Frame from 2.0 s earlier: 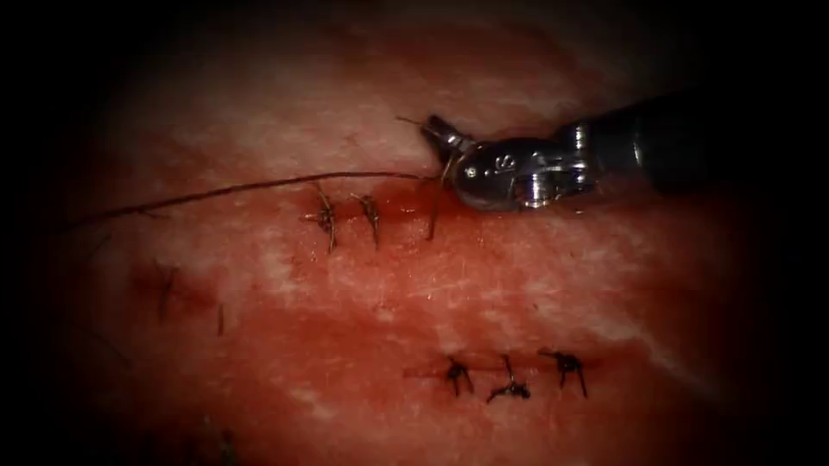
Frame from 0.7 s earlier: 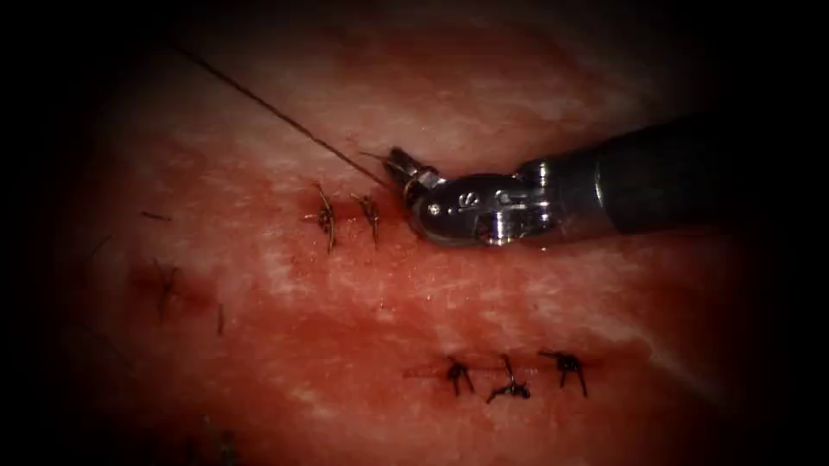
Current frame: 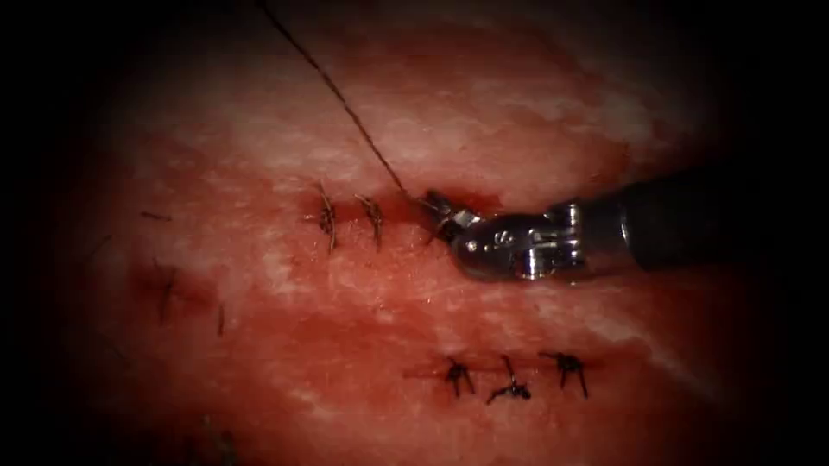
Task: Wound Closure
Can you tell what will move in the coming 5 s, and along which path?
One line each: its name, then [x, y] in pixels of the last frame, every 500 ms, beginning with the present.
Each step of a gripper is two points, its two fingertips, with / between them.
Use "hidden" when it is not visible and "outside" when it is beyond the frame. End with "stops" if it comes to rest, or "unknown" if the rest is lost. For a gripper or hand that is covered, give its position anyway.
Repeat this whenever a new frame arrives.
dark suture thread: [368, 140] [370, 155] [373, 160] [375, 156] [389, 163] [376, 147] [341, 113] [339, 117] [321, 125] [314, 134] [323, 140]
left gripper: outside outside outside outside outside outside outside [261, 20]/[271, 89] [284, 12]/[303, 58] [293, 31]/[320, 57] [317, 81]/[347, 125]
right gripper: [431, 192]/[422, 202] [427, 213]/[418, 224] [419, 218]/[410, 229] [417, 216]/[407, 226] [430, 236]/[419, 247] [439, 253]/[428, 264] [438, 254]/[427, 264] [434, 255]/[424, 266] [430, 258]/[419, 269] stops

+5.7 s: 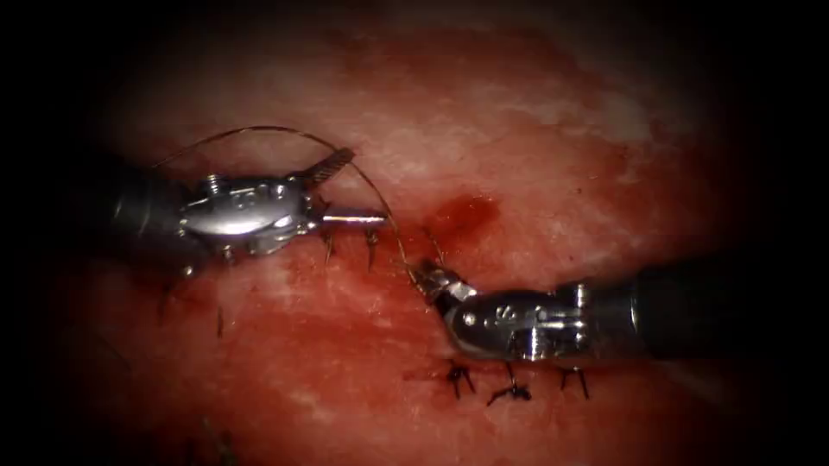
dark suture thread: [337, 150] [337, 151] [337, 153] [361, 147] [385, 141] [398, 144] [402, 155] [402, 155] [388, 160] [370, 167] [369, 168]
left gripper: [351, 153]/[386, 219] [352, 152]/[383, 208] [352, 151]/[380, 198] [363, 98]/[378, 126] [374, 44]/[377, 54] [388, 20]/[389, 27] [377, 0]/[378, 4] outside outside outside [360, 0]/[378, 21]
right gripper: [425, 261]/[414, 273] [422, 263]/[412, 274] [420, 264]/[409, 274] [418, 259]/[408, 270] [416, 255]/[407, 265] [416, 258]/[406, 268] [416, 259]/[407, 268] [404, 268]/[395, 277] [407, 278]/[387, 306] [413, 289]/[381, 340] [428, 252]/[393, 317]

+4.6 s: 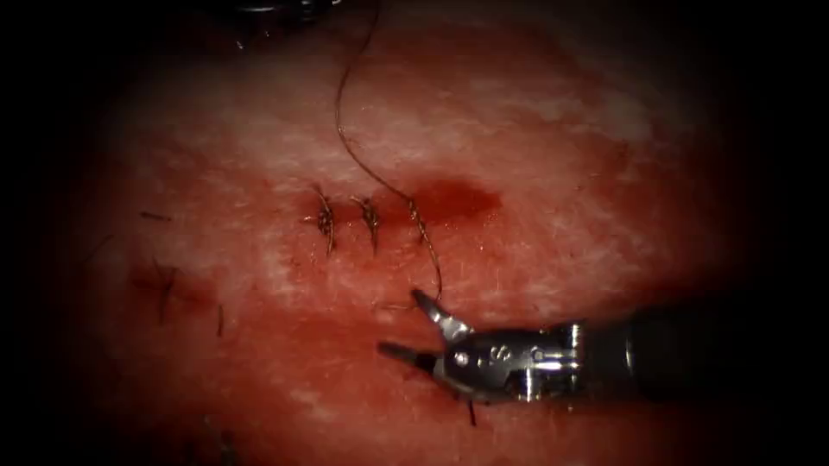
dark suture thread: [367, 168] [369, 168] [369, 168] [368, 159] [367, 149] [367, 140] [360, 195] [360, 247] [359, 224] [356, 212] [355, 188]
left gripper: outside [360, 0]/[378, 21] outside outside outside [380, 102]/[381, 115] [381, 197]/[383, 211] [384, 264]/[386, 276] [374, 246]/[376, 255] [372, 232]/[373, 240] [375, 203]/[376, 211]
right gripper: [414, 291]/[380, 347] [431, 242]/[396, 309] [425, 260]/[391, 322] [395, 251]/[370, 304] [364, 241]/[348, 285] [334, 232]/[326, 267] [322, 197]/[320, 205] [343, 162]/[339, 171] [351, 167]/[348, 176] [361, 180]/[359, 190] [374, 218]/[375, 228]

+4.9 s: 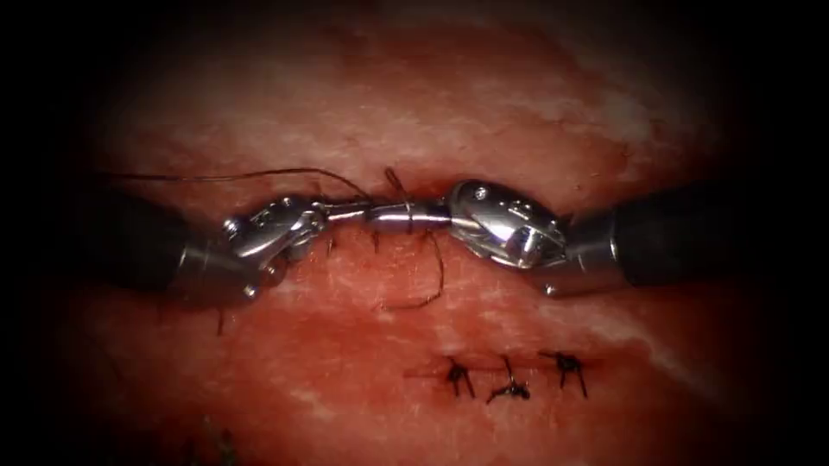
dark suture thread: [355, 189] [356, 184] [354, 213] [352, 230] [352, 233] [345, 259] [363, 307] [381, 356] [389, 375] [408, 369] [392, 375]
left gripper: [372, 203]/[373, 211] [386, 203]/[386, 212] [387, 227]/[387, 235] [386, 245]/[386, 254] [386, 246]/[386, 255] [370, 273]/[370, 282] outside outside outside outside [400, 401]/[399, 417]
right gripper: [370, 211]/[369, 220] [390, 247]/[396, 260] [379, 263]/[407, 298] [372, 287]/[411, 334] [382, 304]/[412, 339] [389, 300]/[398, 308] [402, 244]/[409, 253] [416, 187]/[420, 198] [411, 159]/[414, 171] [405, 154]/[408, 164] [416, 110]/[409, 155]

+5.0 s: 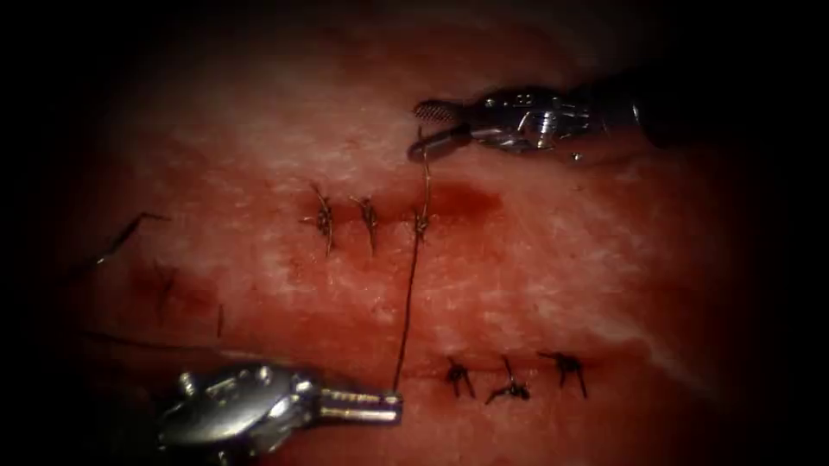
dark suture thread: [392, 375] [343, 193] [386, 116] [407, 104] [396, 127] [380, 149] [367, 171] [364, 177] [369, 170] [359, 168] [355, 168]
left gripper: [400, 401]/[399, 417] [399, 221]/[398, 237] [415, 124]/[414, 138] [417, 91]/[416, 103] [407, 127]/[405, 137] [396, 160]/[395, 170] [390, 190]/[389, 201] [390, 203]/[389, 212] [398, 198]/[396, 208] [395, 205]/[394, 215] [394, 210]/[392, 219]
right gripper: [416, 110]/[409, 155] [461, 105]/[444, 158] [394, 127]/[380, 176] [377, 146]/[367, 189] [386, 160]/[376, 203] [392, 163]/[380, 202] [403, 148]/[385, 180] [422, 141]/[394, 162] [443, 118]/[402, 128] [413, 127]/[370, 129] [403, 141]/[370, 144]

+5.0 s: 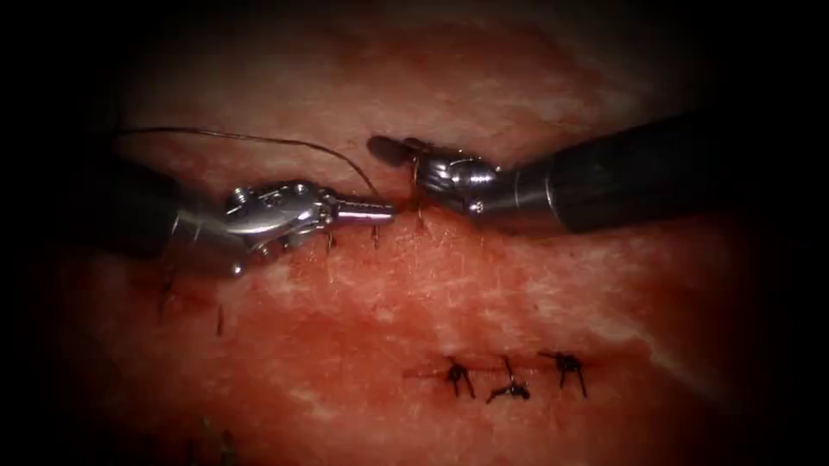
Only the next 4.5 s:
dark suture thread: [355, 168] [355, 168] [355, 164] [360, 116] [375, 105] [388, 104] [394, 105] [392, 107] [391, 109] [395, 116]
left gripper: [394, 210]/[392, 219] [394, 211]/[392, 220] [380, 191]/[380, 200] [363, 100]/[363, 110] [370, 64]/[370, 72] [373, 37]/[373, 45] [369, 17]/[370, 23] [357, 6]/[358, 10] [351, 0]/[352, 3] outside
right gripper: [403, 141]/[370, 144] [383, 146]/[376, 153] [407, 140]/[399, 147] [403, 182]/[395, 190] [412, 199]/[404, 207] [423, 210]/[415, 219] [429, 216]/[421, 225] [426, 213]/[418, 222] [424, 211]/[417, 220] [429, 224]/[421, 234]

